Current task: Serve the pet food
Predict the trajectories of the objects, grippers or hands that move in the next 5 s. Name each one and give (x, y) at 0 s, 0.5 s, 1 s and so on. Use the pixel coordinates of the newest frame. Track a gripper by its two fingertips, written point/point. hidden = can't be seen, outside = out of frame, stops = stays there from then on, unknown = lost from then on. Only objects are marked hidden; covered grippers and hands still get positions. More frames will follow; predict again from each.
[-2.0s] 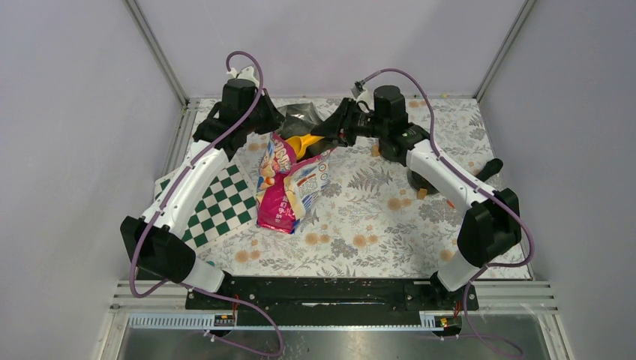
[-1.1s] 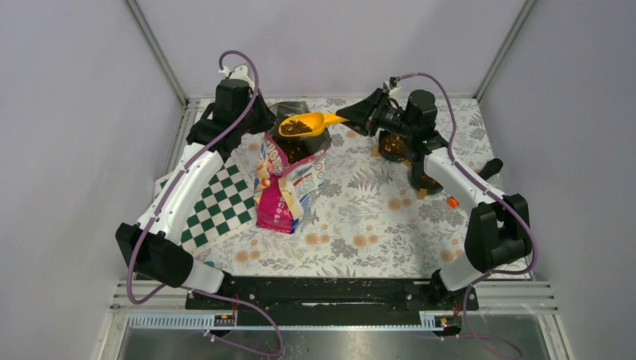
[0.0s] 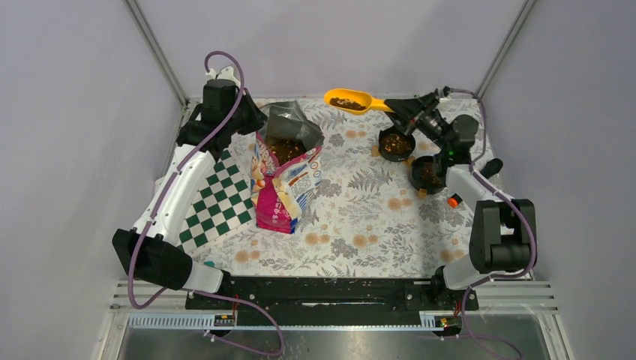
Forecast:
yellow scoop: (357, 102) (405, 117) (420, 135) (434, 153) (440, 163) (440, 169) (437, 176) (440, 175) (444, 175) (447, 175) (449, 171)
robot's left gripper: (265, 118)/(266, 117) (263, 119)/(263, 119) (263, 119)/(263, 119) (263, 119)/(264, 119) (263, 119)/(264, 119) (262, 119)/(263, 119) (261, 119)/(261, 119) (258, 120)/(259, 119) (257, 120)/(258, 119) (254, 121)/(255, 121) (252, 123)/(253, 123)
robot's right gripper: (385, 101)/(383, 105) (431, 120)/(429, 124) (452, 144)/(450, 148) (460, 160)/(459, 164) (463, 170)/(461, 174) (460, 176)/(459, 180) (457, 181)/(456, 186) (461, 172)/(463, 177) (460, 174)/(461, 179) (456, 169)/(459, 174) (462, 166)/(467, 171)

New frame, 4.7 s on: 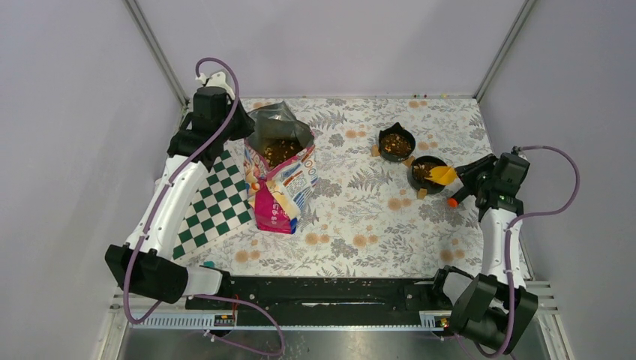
yellow scoop: (447, 174) (450, 169) (415, 178) (393, 188) (392, 189) (402, 191) hidden hidden (404, 192) stops
pink and blue cat food bag: (279, 167) (279, 167) (279, 167) (279, 167) (279, 167) (279, 167) (279, 167) (279, 167) (282, 168) (289, 170) (296, 172)
robot's left gripper: (252, 123)/(253, 122) (252, 123)/(253, 123) (252, 123)/(253, 123) (253, 123)/(253, 123) (252, 123)/(253, 122) (251, 121)/(252, 121) (252, 121)/(253, 120) (254, 121)/(255, 120) (253, 121)/(254, 120) (251, 120)/(254, 118) (258, 111)/(270, 105)
robot's right gripper: (457, 169)/(460, 174) (465, 163)/(470, 168) (424, 164)/(427, 168) (400, 185)/(403, 190) (415, 188)/(428, 207) (390, 162)/(410, 173) (293, 162)/(315, 154) (261, 172)/(286, 163) (257, 171)/(279, 166) (277, 169)/(277, 169) (319, 171)/(319, 171)

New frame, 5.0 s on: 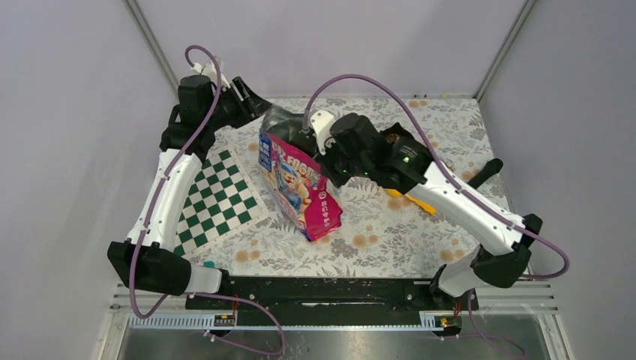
pink and blue cat food bag: (298, 173) (301, 176) (303, 176) (306, 172) (308, 167) (316, 166) (321, 168) (326, 170) stops
robot's left gripper: (259, 111)/(271, 104) (261, 125)/(276, 119) (266, 124)/(274, 121) (267, 121)/(268, 121) (255, 118)/(256, 117) (228, 102)/(229, 102) (260, 115)/(277, 126) (278, 124)/(287, 141) (291, 123)/(295, 141) (294, 127)/(295, 128) (280, 128)/(280, 129)
robot's right gripper: (321, 172)/(321, 172) (331, 179)/(331, 179) (329, 179)/(329, 179) (316, 186)/(322, 175) (331, 158)/(331, 158) (361, 156)/(361, 156) (353, 157)/(365, 141) (357, 169)/(368, 155) (355, 170)/(365, 156) (360, 158)/(361, 157) (371, 148)/(371, 148)

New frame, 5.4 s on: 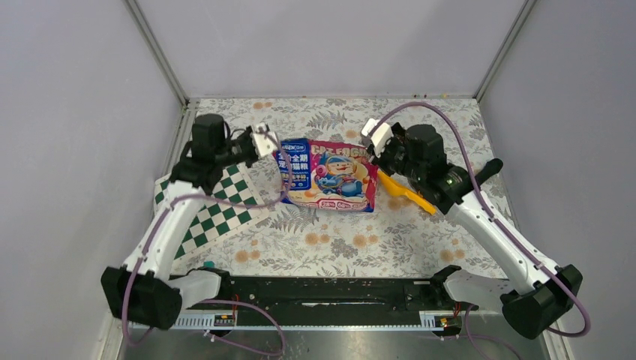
robot's left gripper: (274, 141)/(275, 142) (275, 149)/(275, 150) (275, 133)/(282, 150) (287, 142)/(291, 162) (292, 148)/(293, 164) (288, 144)/(289, 155) (293, 141)/(293, 156) (290, 141)/(290, 150) (287, 141)/(286, 142) (283, 147)/(283, 148) (282, 152)/(283, 159)
robot's right gripper: (371, 150)/(371, 150) (372, 151)/(372, 151) (365, 158)/(381, 135) (352, 167)/(362, 145) (347, 160)/(353, 143) (356, 147)/(356, 147) (348, 149)/(355, 130) (345, 152)/(346, 148) (347, 146)/(347, 146) (344, 152)/(344, 152) (340, 155)/(341, 149)

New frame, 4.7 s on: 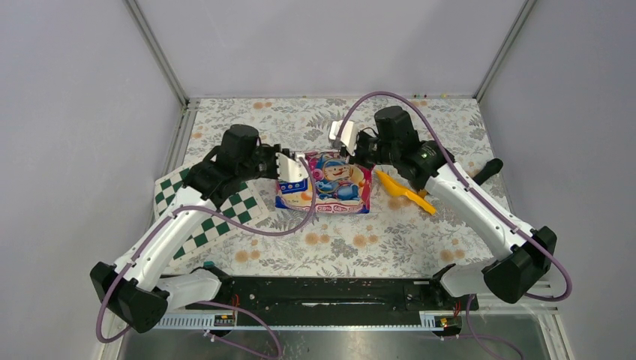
robot's left gripper: (281, 153)/(281, 156) (292, 149)/(292, 156) (298, 154)/(298, 155) (305, 148)/(305, 150) (297, 146)/(297, 149) (283, 149)/(283, 150) (281, 151)/(281, 152) stops
robot's right gripper: (343, 154)/(343, 153) (335, 156)/(337, 149) (332, 151)/(332, 151) (326, 151)/(326, 148) (325, 152)/(326, 148) (312, 154)/(313, 147) (300, 152)/(301, 151) (301, 155)/(301, 155) (305, 157)/(305, 157) (316, 154)/(316, 154) (335, 154)/(335, 154)

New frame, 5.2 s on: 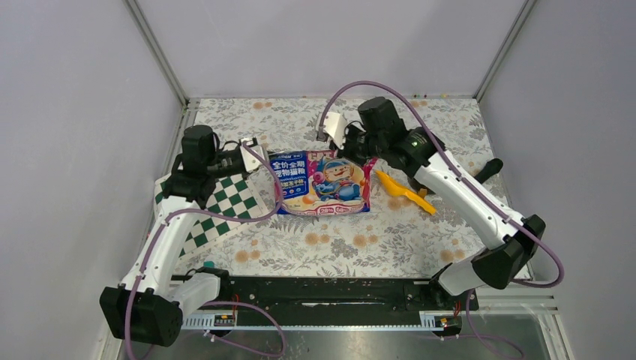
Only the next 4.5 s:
robot's left gripper: (276, 154)/(276, 155) (271, 154)/(272, 155) (268, 137)/(274, 153) (232, 99)/(260, 117) (280, 100)/(300, 125) (339, 135)/(348, 161) (345, 146)/(347, 154) (344, 145)/(346, 153) (344, 147)/(344, 148) (332, 145)/(332, 146)
robot's right gripper: (341, 152)/(341, 152) (372, 147)/(372, 147) (372, 156)/(377, 145) (363, 147)/(363, 147) (362, 148)/(362, 148) (364, 152)/(364, 152) (362, 152)/(362, 152) (355, 148)/(355, 148) (358, 146)/(358, 146) (357, 143)/(357, 143)

